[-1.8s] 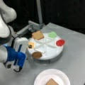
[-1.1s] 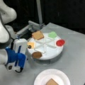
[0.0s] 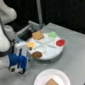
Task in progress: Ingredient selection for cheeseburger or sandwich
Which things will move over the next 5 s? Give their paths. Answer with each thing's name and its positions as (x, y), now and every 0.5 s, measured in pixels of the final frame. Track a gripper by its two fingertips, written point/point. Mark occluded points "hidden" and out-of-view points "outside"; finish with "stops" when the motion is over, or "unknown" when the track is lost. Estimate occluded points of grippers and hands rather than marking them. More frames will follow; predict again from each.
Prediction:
gripper: (30, 59)/(32, 49) (30, 59)/(32, 49) (32, 58)/(33, 52) (31, 56)/(31, 55) (29, 56)/(29, 56) (30, 55)/(30, 55) (30, 58)/(31, 52) (30, 60)/(31, 50) (33, 62)/(34, 51) (35, 63)/(36, 53) (36, 62)/(37, 51)

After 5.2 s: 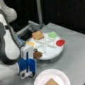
brown burger patty: (37, 55) (37, 55) (37, 55) (37, 55) (37, 55) (37, 55) (37, 55) (37, 55) (37, 55) (37, 55) (36, 56)
gripper: (36, 62)/(37, 51) (38, 64)/(38, 53) (36, 63)/(37, 52) (35, 62)/(36, 51) (35, 61)/(35, 51) (34, 61)/(35, 51) (34, 62)/(35, 52) (35, 61)/(35, 52) (35, 60)/(36, 53) (36, 57)/(36, 56) (35, 57)/(35, 57)

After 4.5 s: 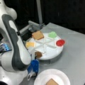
brown burger patty: (37, 55) (36, 56) (34, 58) (34, 61) (35, 64) (40, 70) (47, 77) (50, 81) hidden hidden hidden
gripper: (36, 57)/(36, 56) (35, 57)/(35, 57) (32, 59)/(32, 58) (30, 62)/(30, 61) (31, 65)/(31, 65) (37, 72)/(37, 72) (44, 77)/(44, 77) (50, 82)/(50, 81) (49, 84)/(50, 84) outside outside

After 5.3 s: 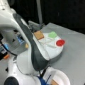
gripper: outside outside outside outside outside/(52, 82) outside/(53, 79) outside/(52, 77) (42, 75)/(52, 64) (42, 63)/(51, 53) (43, 50)/(51, 42) (43, 42)/(50, 35)

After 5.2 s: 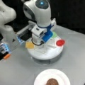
gripper: (42, 42)/(49, 35) (40, 42)/(47, 36) (42, 39)/(47, 34) (43, 42)/(49, 36) (44, 45)/(50, 39) (44, 46)/(49, 40) (44, 46)/(49, 40) (43, 46)/(48, 40) (43, 47)/(47, 40) stops

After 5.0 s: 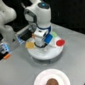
yellow cheese slice: (30, 45) (30, 45) (30, 45) (30, 45) (30, 46) (30, 48) (31, 49) (32, 51) (32, 52) (33, 52) (34, 53)
bread slice: (38, 35) (38, 35) (38, 35) (38, 35) (36, 36) (35, 37) (34, 38) (32, 39) (32, 40) (31, 41) (31, 42)
green lettuce leaf: (52, 35) (52, 35) (52, 35) (52, 35) (51, 34) (50, 34) (49, 34) hidden hidden (42, 34) (41, 34)
red tomato slice: (60, 43) (60, 43) (61, 43) (61, 42) (60, 42) (60, 40) (59, 39) (58, 38) (57, 37) (56, 36) (55, 36)
gripper: (42, 47)/(47, 40) (42, 47)/(47, 41) (42, 48)/(47, 41) (43, 49)/(47, 42) (44, 49)/(46, 42) (44, 49)/(46, 42) (45, 49)/(45, 42) (46, 49)/(44, 42) (47, 48)/(44, 42) (48, 48)/(43, 42) (48, 48)/(43, 42)

